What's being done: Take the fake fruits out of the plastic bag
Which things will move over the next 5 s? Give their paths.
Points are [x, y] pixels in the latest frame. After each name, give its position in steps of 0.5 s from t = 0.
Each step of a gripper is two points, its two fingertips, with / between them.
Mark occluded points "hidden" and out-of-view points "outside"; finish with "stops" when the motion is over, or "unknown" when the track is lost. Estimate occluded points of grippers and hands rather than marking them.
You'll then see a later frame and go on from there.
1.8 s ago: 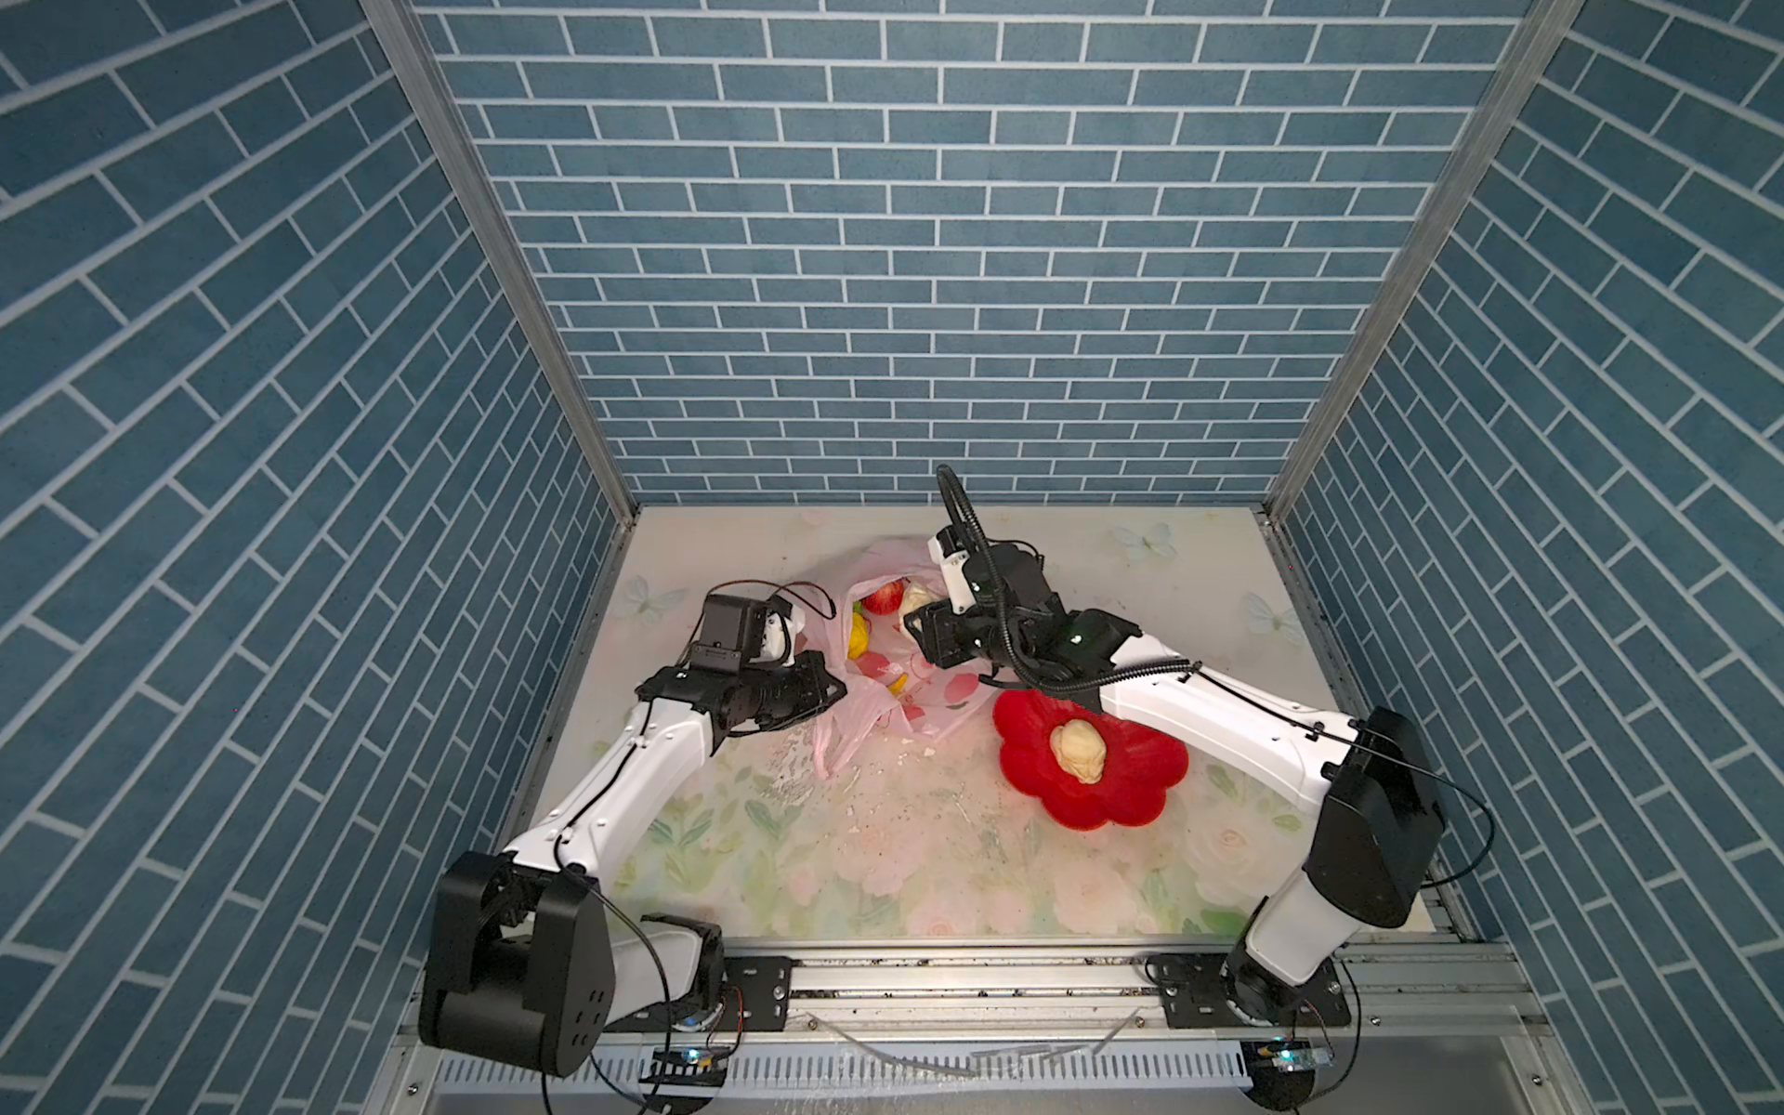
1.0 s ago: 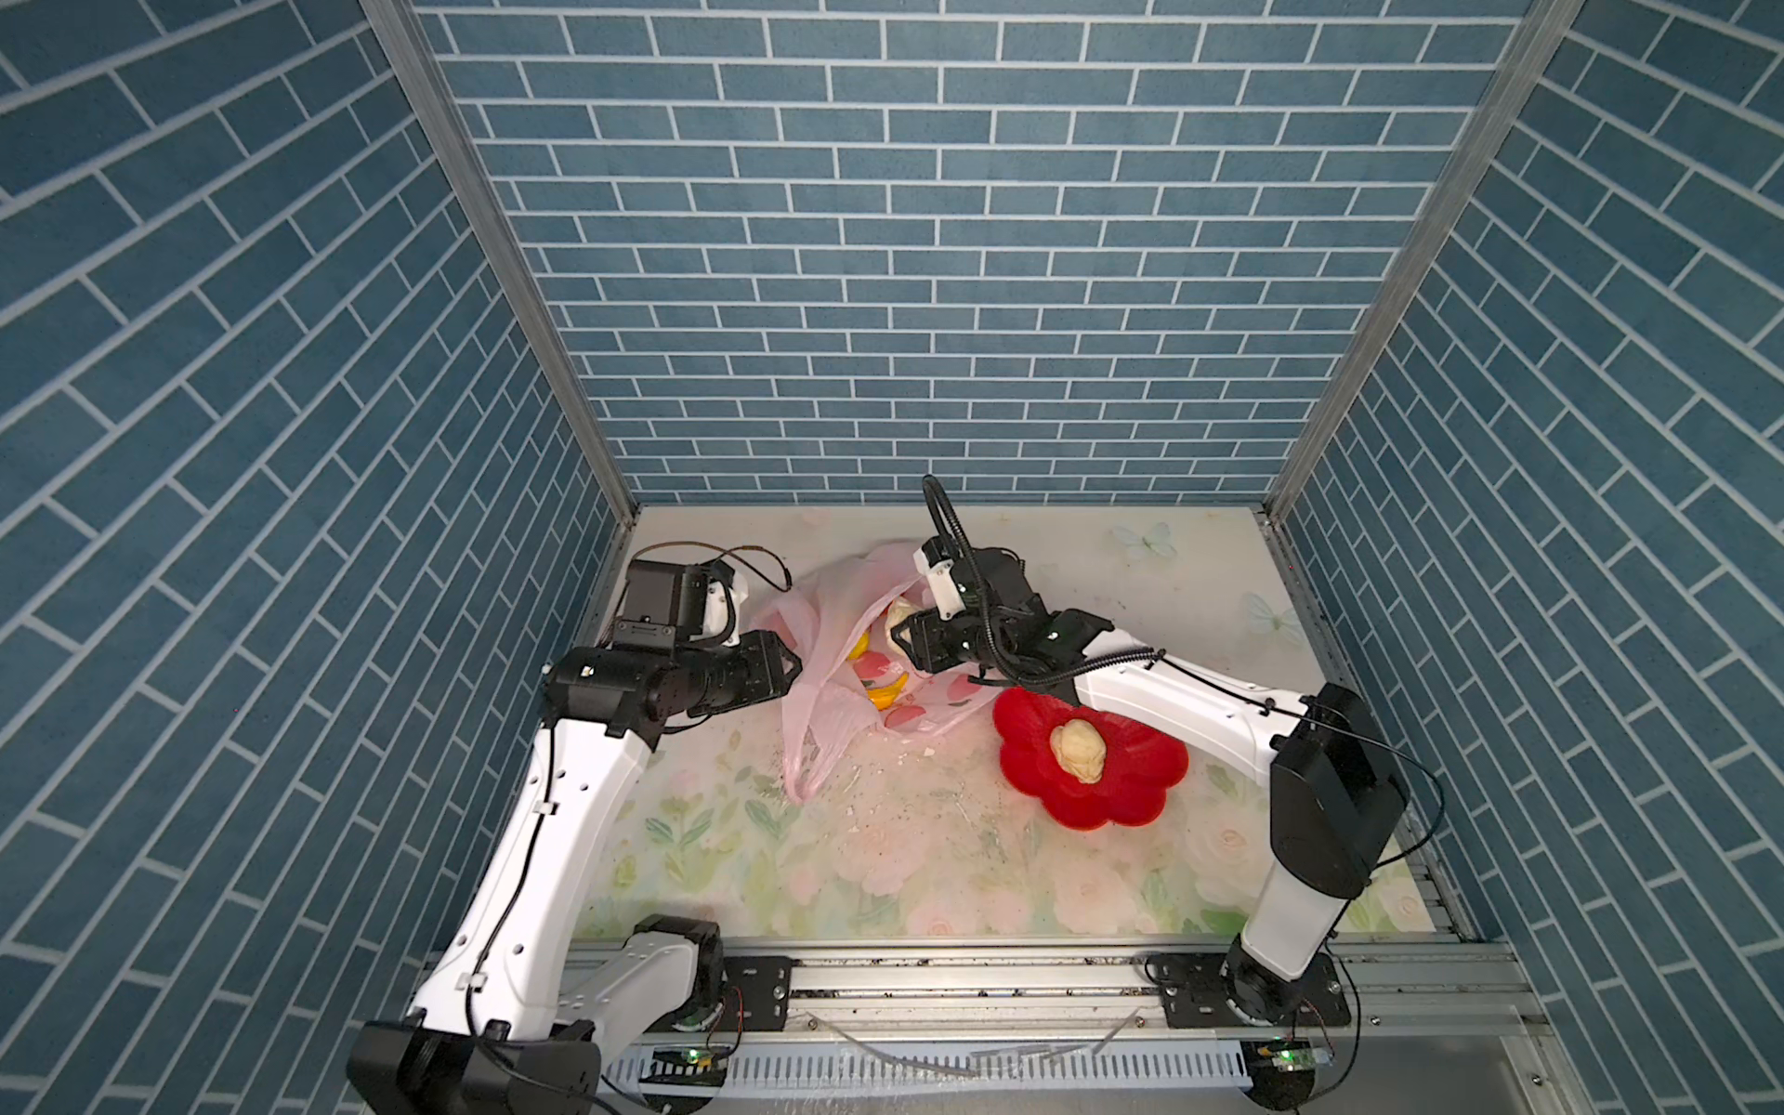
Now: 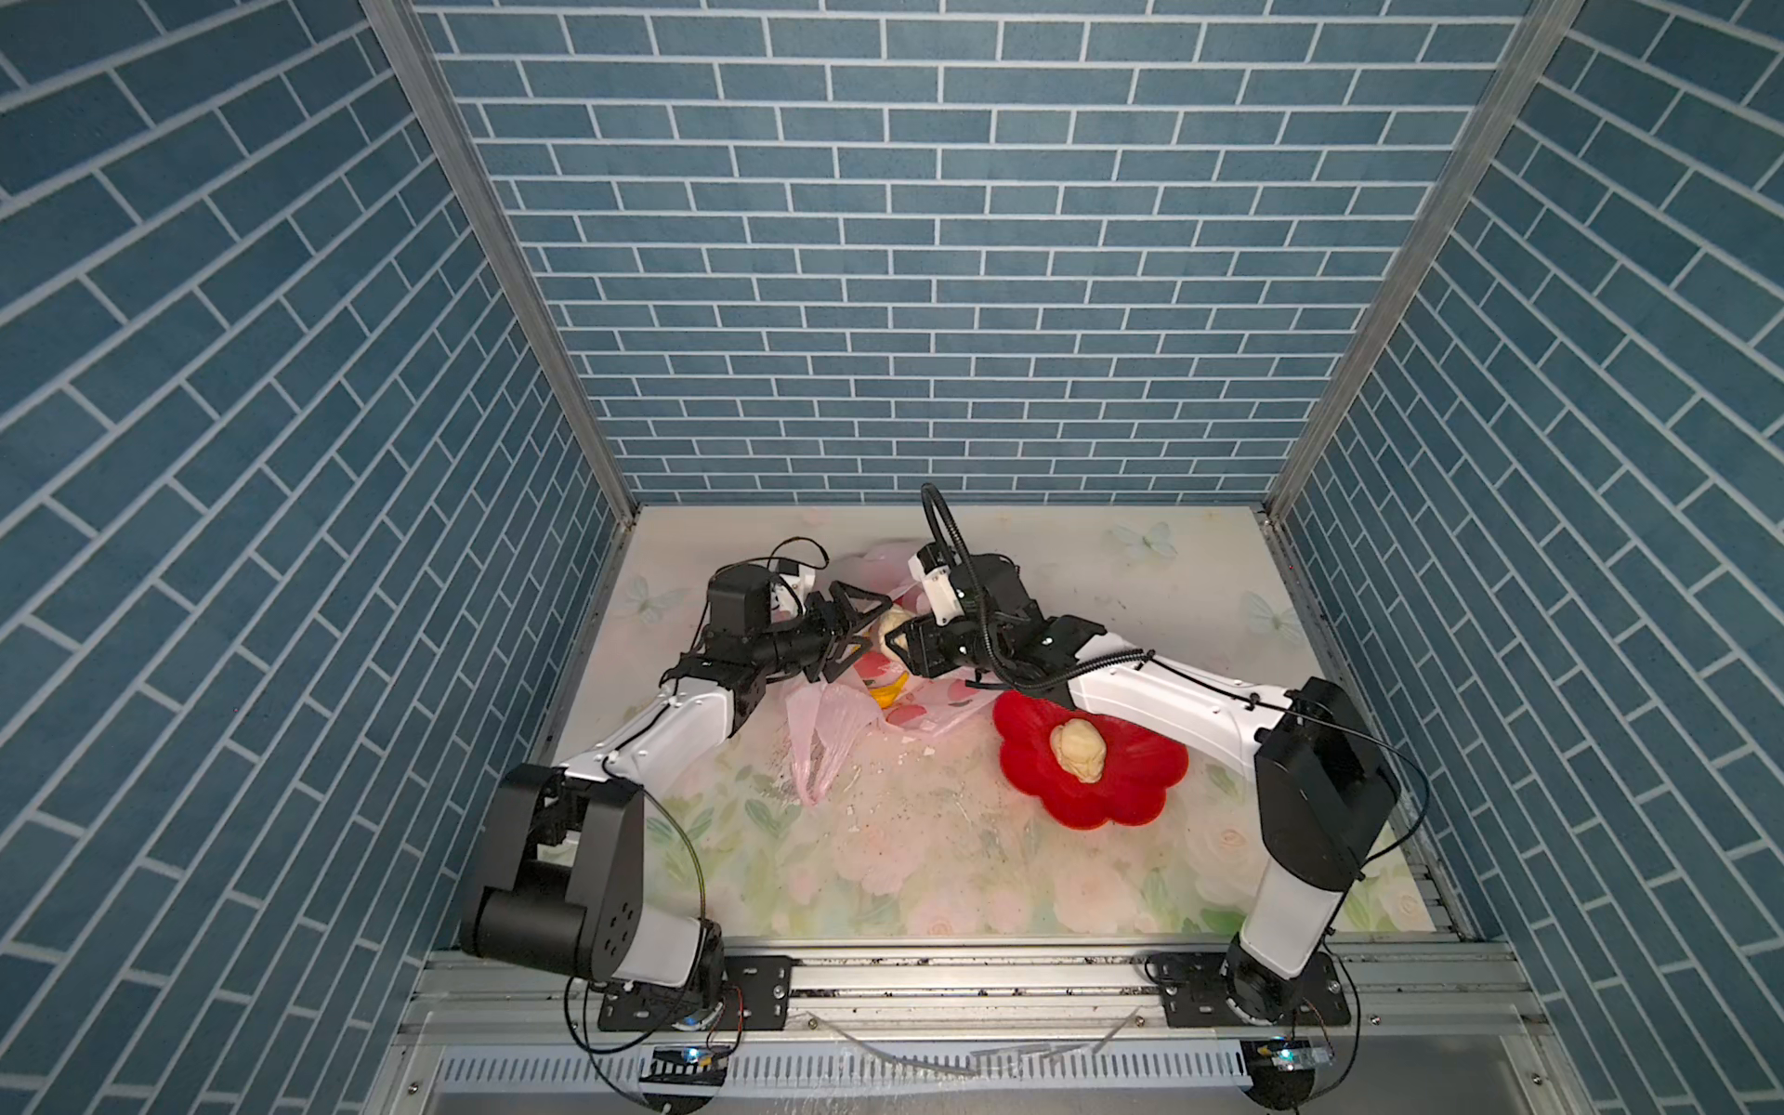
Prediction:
robot's left gripper: [871, 638]/[889, 601] [893, 636]/[906, 605] [897, 626]/[904, 605] [903, 623]/[910, 602] [901, 614]/[908, 595] [896, 622]/[905, 603] [892, 622]/[901, 603] [892, 614]/[900, 595] [904, 594]/[912, 575] stops
robot's right gripper: [889, 639]/[918, 628] [888, 633]/[916, 623] [887, 630]/[920, 618] [896, 647]/[941, 631] [905, 643]/[951, 626] [894, 647]/[942, 629] [879, 631]/[925, 614] [874, 628]/[920, 610] [910, 612]/[961, 595] [922, 609]/[974, 591] [889, 621]/[939, 603]

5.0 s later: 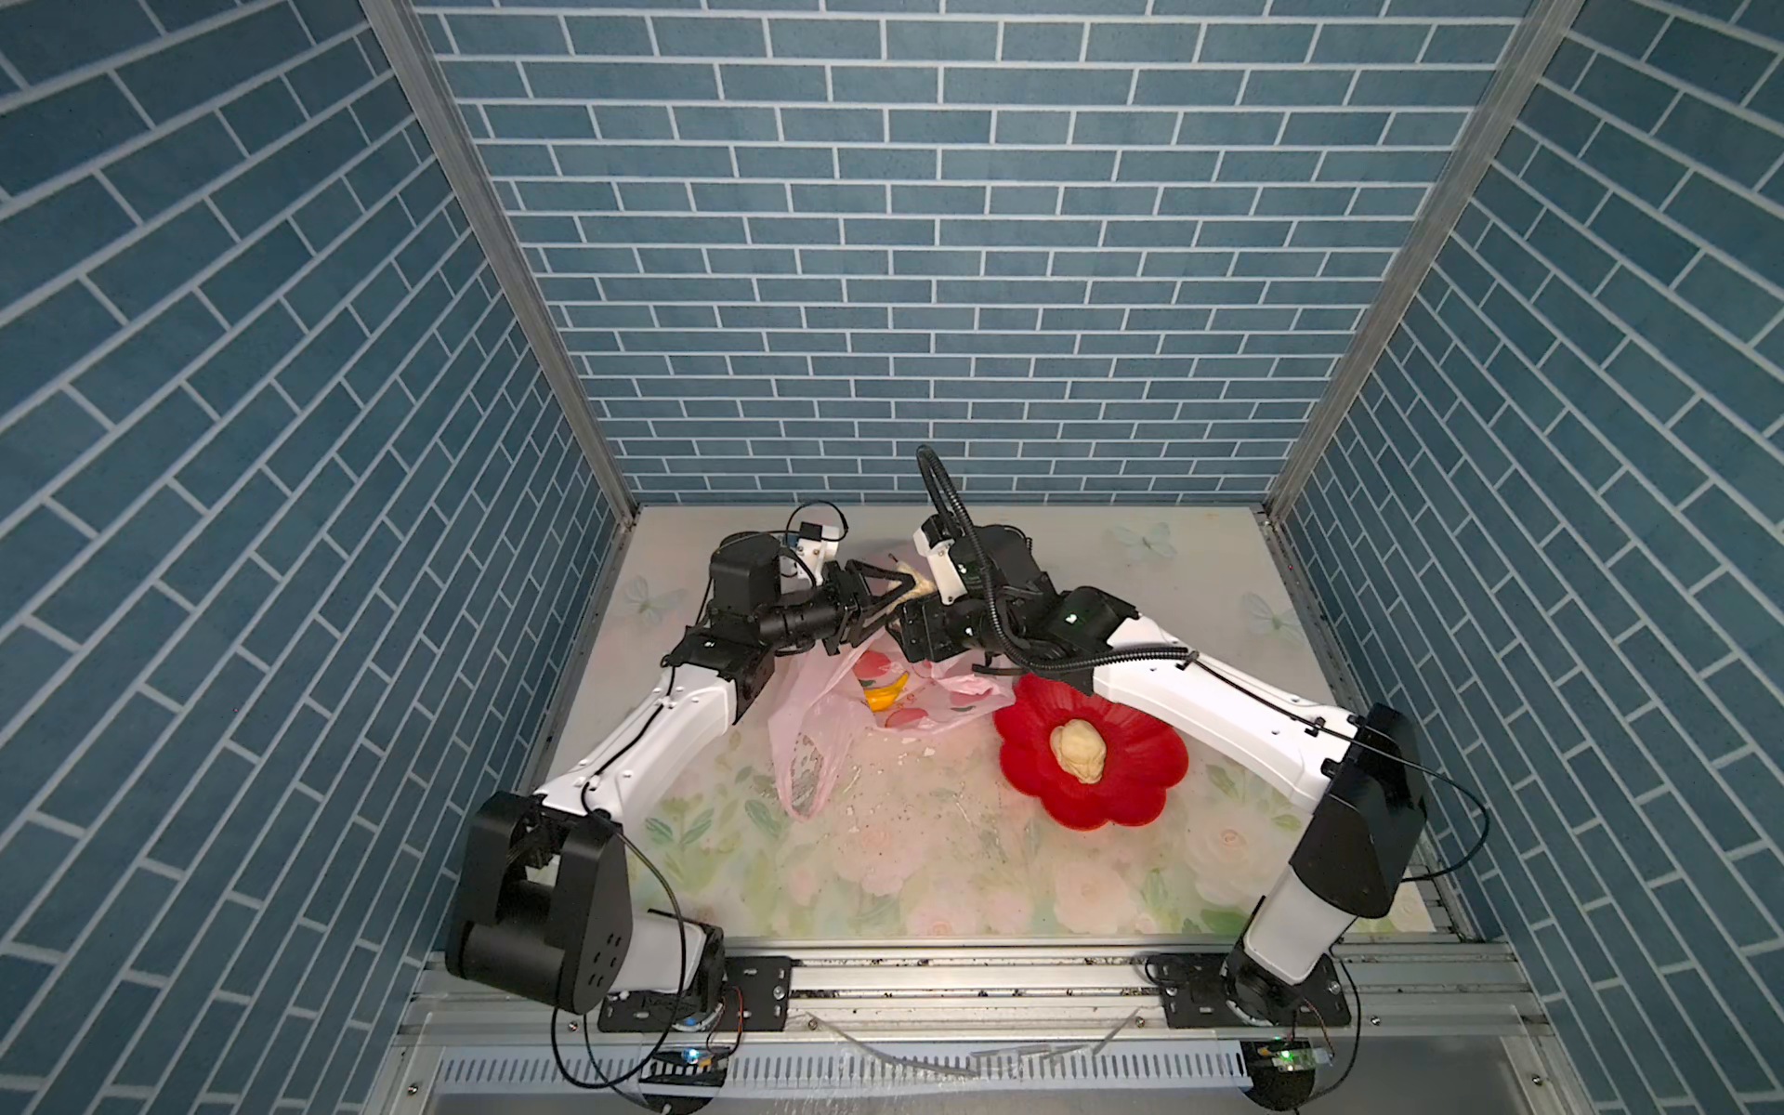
beige fake fruit: [914, 597] [911, 602] [933, 603] [992, 605] hidden hidden hidden hidden [1112, 747] stops
robot's left gripper: [903, 600]/[912, 581] [902, 605]/[911, 586] [901, 610]/[913, 580] [862, 628]/[883, 599] [823, 651]/[861, 631] [782, 705]/[833, 692] [777, 736]/[829, 723] [780, 736]/[831, 722] [767, 729]/[821, 717] [760, 736]/[816, 724] [759, 744]/[807, 733]
robot's right gripper: [889, 621]/[939, 603] [889, 616]/[927, 603] [907, 611]/[944, 600] [1014, 641]/[1053, 637] [1100, 704]/[1141, 705] [1100, 734]/[1141, 735] [1100, 739]/[1140, 741] [1100, 739]/[1138, 743] [1089, 742]/[1139, 745] [1092, 731]/[1146, 735] [1105, 705]/[1162, 711]

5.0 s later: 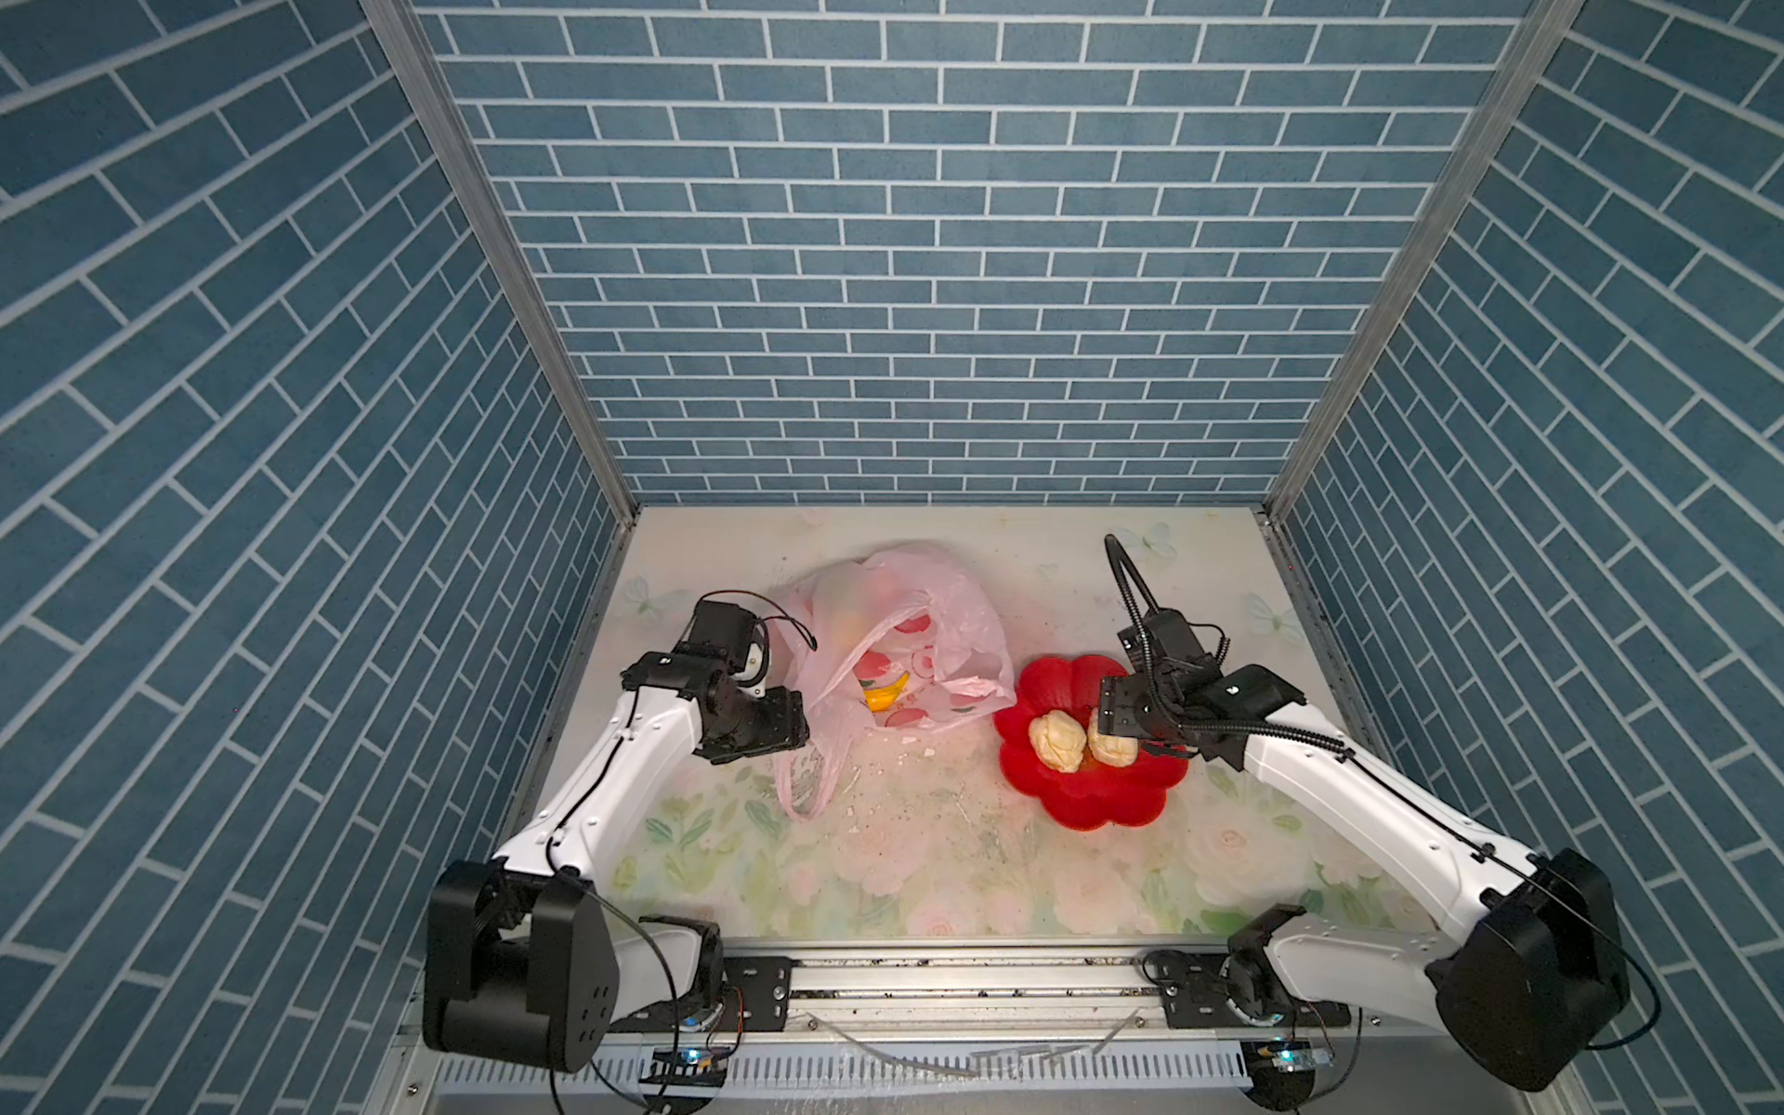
pink plastic bag: [889, 663] [889, 649] [892, 652] [889, 658] [886, 652] [883, 651] [881, 649] [874, 654] [864, 650] stops
robot's left gripper: [759, 744]/[807, 733] [811, 681]/[821, 678] [817, 684]/[823, 682] [816, 689]/[821, 687] [814, 675]/[819, 673] [812, 658]/[816, 657] [805, 697]/[809, 696] [801, 748]/[811, 744] [802, 790]/[811, 785] [797, 780]/[831, 761] [812, 749]/[842, 725]
robot's right gripper: [1105, 705]/[1162, 711] [1070, 652]/[1105, 651] [875, 606]/[895, 600] [856, 634]/[857, 634] [871, 675]/[871, 675] [884, 704]/[885, 704] [867, 690]/[867, 690] [846, 672]/[848, 671] [826, 664]/[857, 652] [822, 647]/[860, 641] [819, 646]/[858, 641]

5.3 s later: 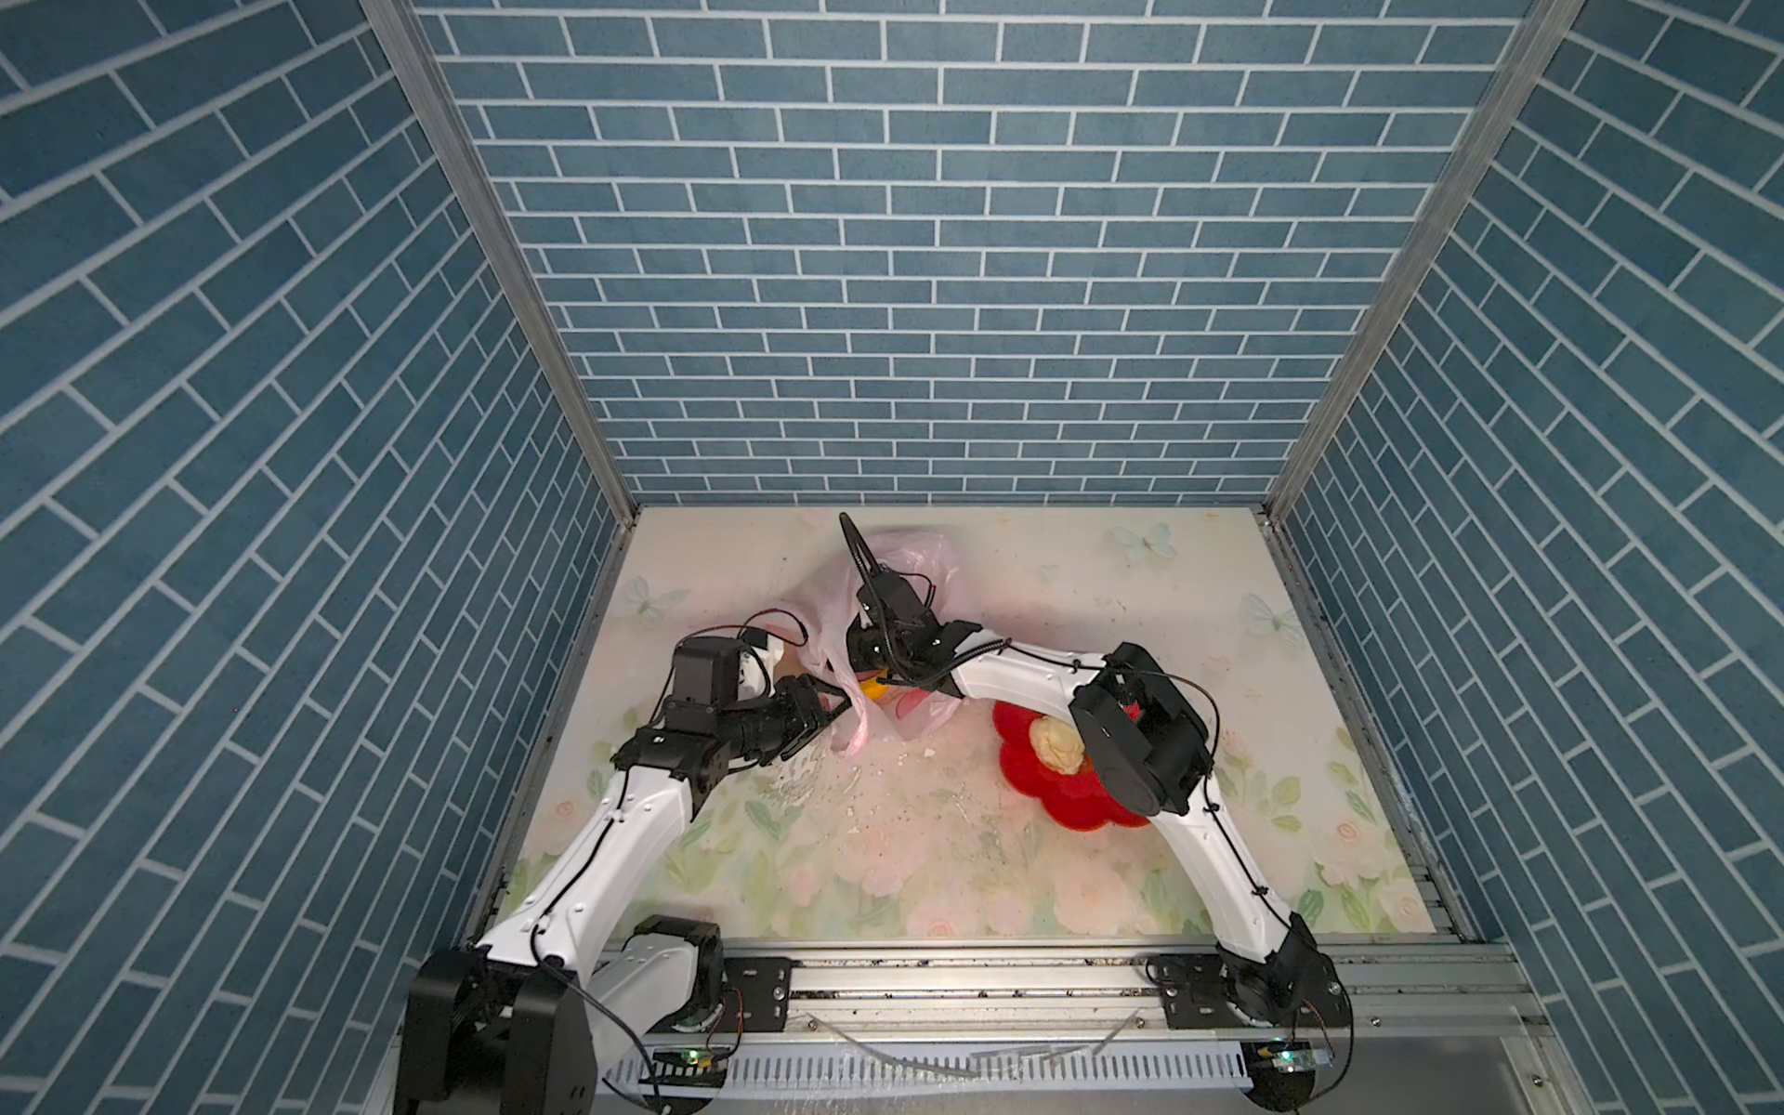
yellow fake lemon: hidden hidden hidden hidden hidden hidden [848, 675] [849, 676] [884, 684] [994, 700] [1065, 698]
robot's left gripper: [831, 715]/[852, 697] [837, 715]/[837, 715] [811, 765]/[811, 765] [814, 771]/[814, 771] [817, 771]/[817, 771] [818, 770]/[818, 770] [819, 752]/[819, 752] [814, 753]/[814, 753] [806, 734]/[806, 734] stops
robot's right gripper: [818, 643]/[856, 639] [819, 642]/[858, 639] [814, 646]/[855, 641] [802, 632]/[853, 631] [802, 637]/[851, 638] [809, 637]/[848, 639] [827, 657]/[860, 658] [819, 653]/[852, 649] [854, 690]/[887, 684] [964, 676]/[1001, 672] [1055, 672]/[1093, 673]

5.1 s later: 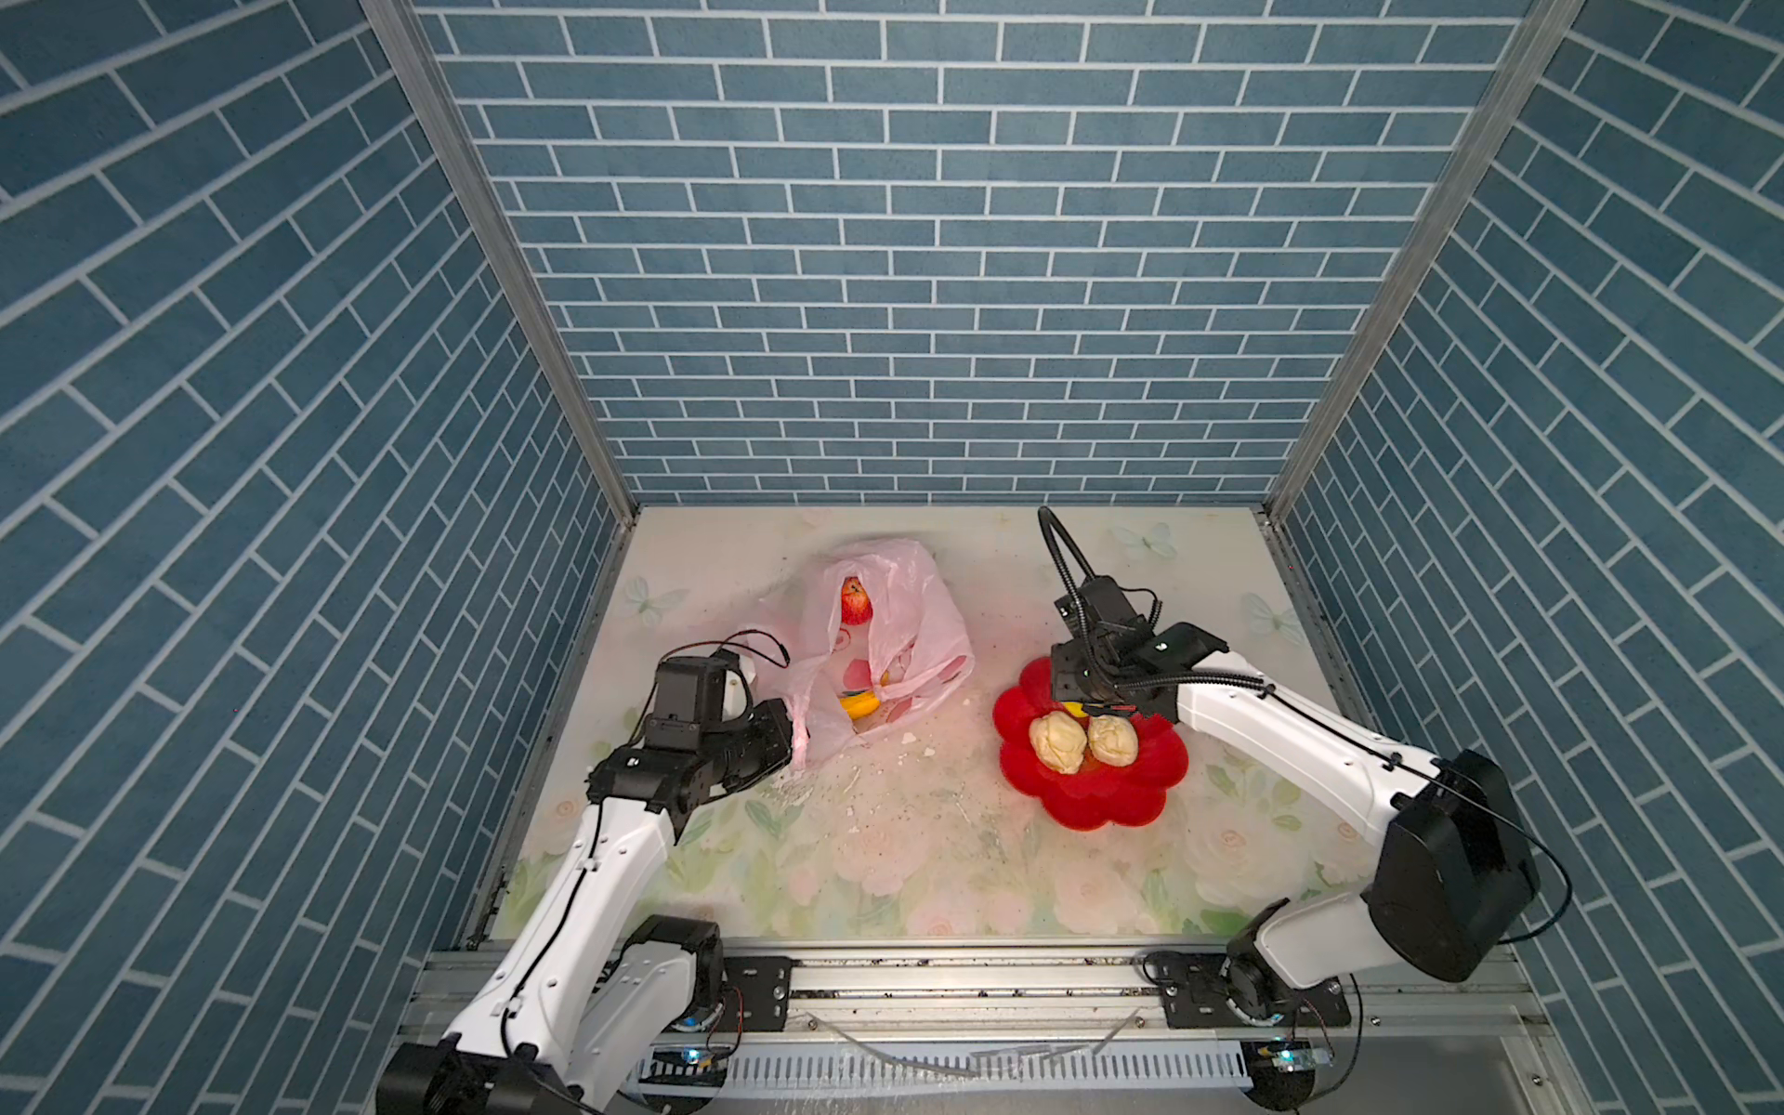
red fake apple: [853, 599] [853, 599] [853, 599] [853, 599] [855, 599] [857, 600] [859, 602] [859, 604] [861, 610] [867, 657] [874, 688]
robot's right gripper: [1056, 673]/[1094, 675] [1064, 679]/[1100, 679] [1068, 690]/[1104, 691] [1063, 697]/[1110, 697] [1064, 695]/[1116, 696] [1064, 669]/[1115, 666] [914, 622]/[963, 607] [855, 608]/[904, 584] [874, 592]/[896, 581] [884, 576]/[884, 576] [894, 590]/[894, 590]

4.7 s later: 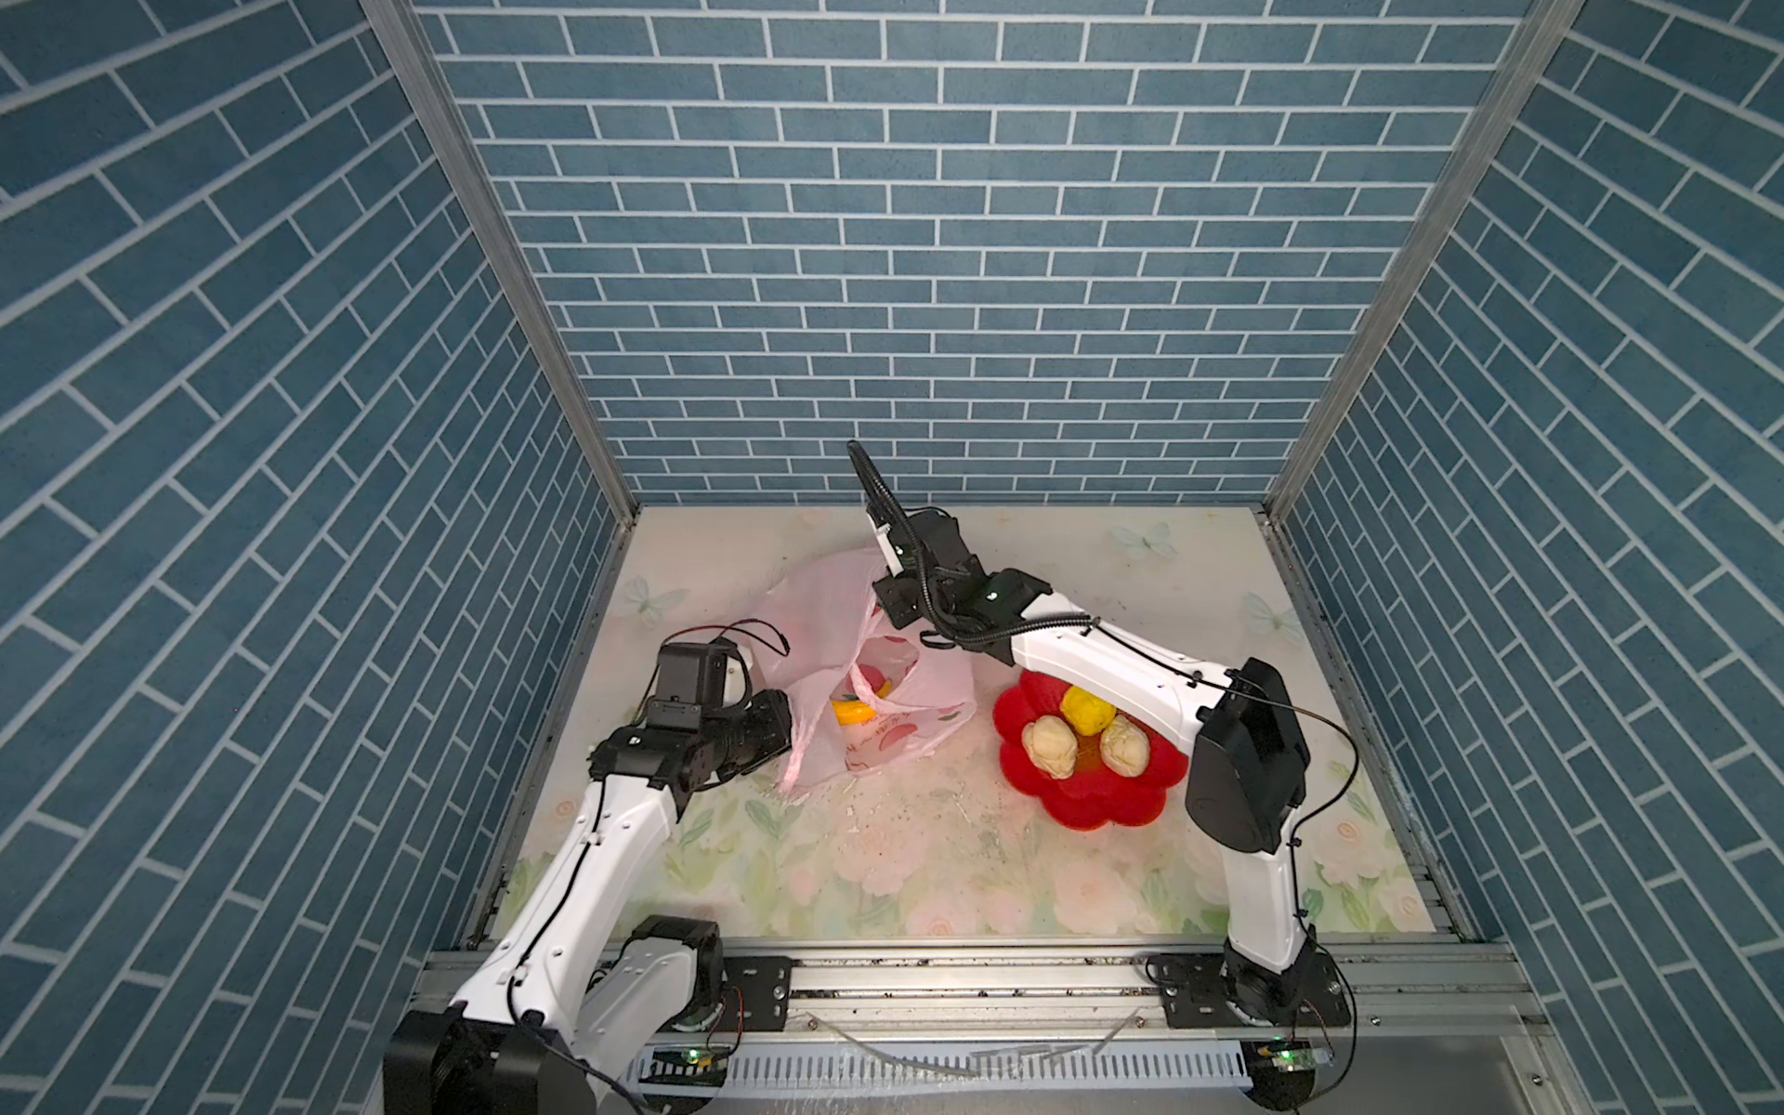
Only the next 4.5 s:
red fake apple: [870, 680] [878, 694] [876, 696] [881, 691] [890, 668] [900, 643] [900, 641] hidden [903, 641] [900, 669]
robot's left gripper: [786, 732]/[811, 718] [766, 735]/[797, 717] [766, 747]/[797, 725] [766, 769]/[798, 744] [783, 752]/[794, 742] [779, 738]/[785, 734] stops
robot's right gripper: [890, 570]/[891, 570] [894, 606]/[894, 606] [899, 609]/[899, 609] [893, 604]/[893, 604] [888, 619]/[897, 613] [916, 649]/[944, 629] [901, 686]/[919, 671] [826, 726]/[837, 715] [847, 706]/[856, 699] [891, 683]/[901, 677]

